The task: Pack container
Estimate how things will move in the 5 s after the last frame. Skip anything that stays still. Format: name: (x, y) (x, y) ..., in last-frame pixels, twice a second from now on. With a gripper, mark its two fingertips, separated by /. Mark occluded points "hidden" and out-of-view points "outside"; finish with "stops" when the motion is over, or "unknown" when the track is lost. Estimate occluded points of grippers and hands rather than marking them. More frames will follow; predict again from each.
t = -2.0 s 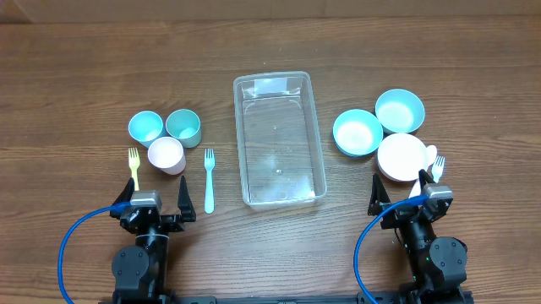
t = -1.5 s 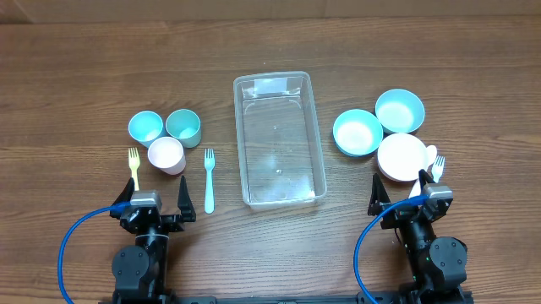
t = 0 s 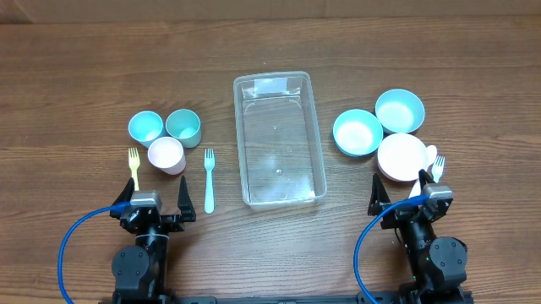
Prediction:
pale pink bowl: (402, 157) (402, 157) (402, 157) (402, 157) (402, 157) (402, 157) (402, 157) (402, 157) (400, 157) (388, 148) (343, 132)
robot's right gripper: (376, 175)/(419, 172) (376, 175)/(419, 172) (376, 175)/(419, 172) (376, 175)/(419, 172) (389, 161)/(440, 154) (406, 125)/(466, 120) (433, 130)/(475, 147) (404, 158)/(436, 171) (408, 169)/(419, 174) (427, 166)/(427, 167) (355, 131)/(355, 131)

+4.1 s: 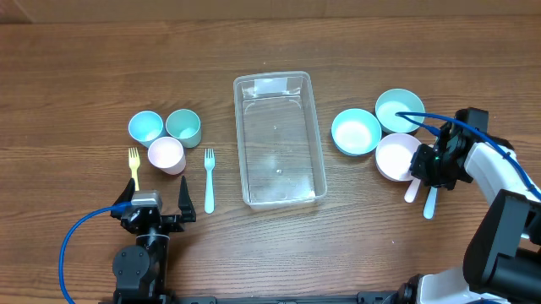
pale pink bowl: (400, 157) (385, 146) (325, 128) (282, 114) stops
light blue bowl: (356, 132) (355, 132) (354, 132) (354, 132) (354, 132) (352, 131) (348, 129) (345, 128) stops
robot's right gripper: (410, 171)/(416, 175) (429, 163)/(429, 163) (338, 118)/(338, 118) (307, 93)/(307, 93) (296, 109)/(299, 108) (318, 87)/(349, 89) (378, 118)/(405, 134) (351, 142)/(365, 149) (355, 139)/(369, 148) (359, 139)/(365, 143) (360, 137)/(367, 143)

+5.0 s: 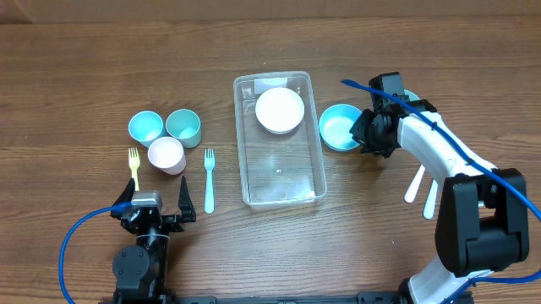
light blue bowl: (343, 127) (345, 131) (372, 84) (332, 90) (293, 96) (279, 104) (281, 109) stops
mint green bowl: (400, 111) (400, 111) (400, 111) (400, 111) (400, 111) (400, 111) (400, 111) (400, 111) (400, 111) (391, 122) (327, 108)
robot's right gripper: (360, 137)/(367, 143) (366, 147)/(366, 147) (394, 99)/(394, 99) (301, 112)/(301, 112) (302, 102)/(302, 102) (290, 105)/(313, 106) (436, 72)/(460, 90) (409, 113)/(429, 127) (405, 125)/(420, 136) (410, 135)/(410, 135) (354, 61)/(355, 61)

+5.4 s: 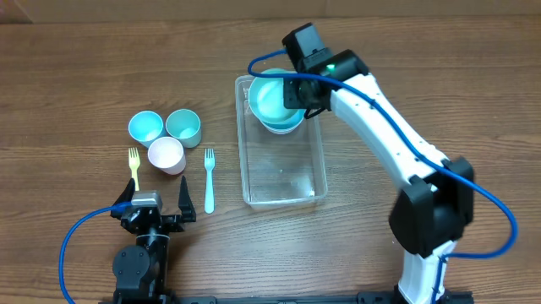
mint green bowl: (276, 96) (281, 105) stops
pale pink cup: (167, 155) (167, 155) (167, 155) (167, 155) (167, 155) (167, 155) (167, 155) (167, 156) (167, 150) (188, 125) (265, 124)
robot's left gripper: (135, 179)/(182, 178) (135, 179)/(182, 178) (135, 179)/(182, 178) (123, 181)/(175, 181) (103, 170)/(164, 170) (134, 187)/(165, 161) (148, 167)/(171, 147) (147, 167)/(157, 157) (160, 167)/(160, 167) (177, 120)/(178, 120) (259, 124)/(259, 124)
robot's right gripper: (301, 97)/(302, 97) (304, 103)/(329, 103) (436, 74)/(486, 99) stops

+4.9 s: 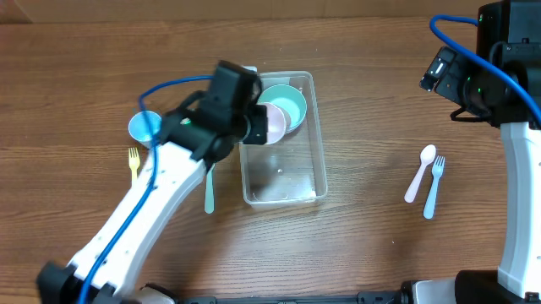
pale pink cup: (265, 123) (266, 127) (266, 130) (264, 139) (258, 146) stops
mint green cup: hidden hidden (183, 130) (183, 130) (183, 130) (183, 130) (183, 130) (183, 130) (190, 91) hidden hidden
robot's left gripper: (257, 120)/(257, 120) (253, 121)/(253, 121) (254, 125)/(254, 126) (251, 135)/(251, 135) (240, 130)/(260, 134) (203, 108)/(231, 108) (189, 133)/(209, 134) (193, 132)/(205, 133) (195, 91)/(195, 91) (261, 118)/(261, 118) (272, 135)/(272, 135)

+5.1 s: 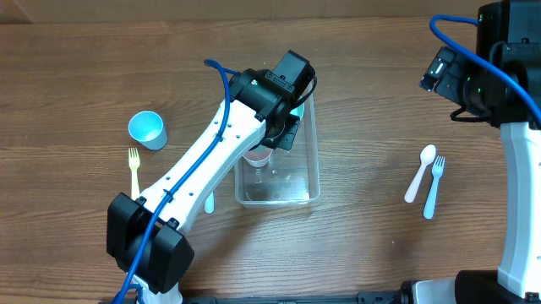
light blue cup: (148, 130) (148, 130) (148, 130) (148, 130) (148, 130) (173, 118) (211, 100) hidden hidden (257, 143) (257, 143)
robot's left gripper: (271, 136)/(272, 136) (255, 133)/(284, 142) (152, 118)/(183, 115) (151, 130)/(170, 129) (158, 126)/(168, 126) (159, 114)/(159, 114) (270, 122)/(270, 122) (269, 132)/(269, 132) (250, 128)/(281, 135) (106, 126)/(153, 102) (106, 127)/(154, 102)
robot's right gripper: (435, 76)/(485, 101) (435, 76)/(485, 101) (435, 76)/(485, 102) (435, 76)/(485, 101) (435, 76)/(485, 101) (435, 76)/(485, 101) (435, 76)/(485, 101) (435, 76)/(485, 101) (435, 76)/(485, 101) (435, 76)/(485, 101) (434, 101)/(489, 120)

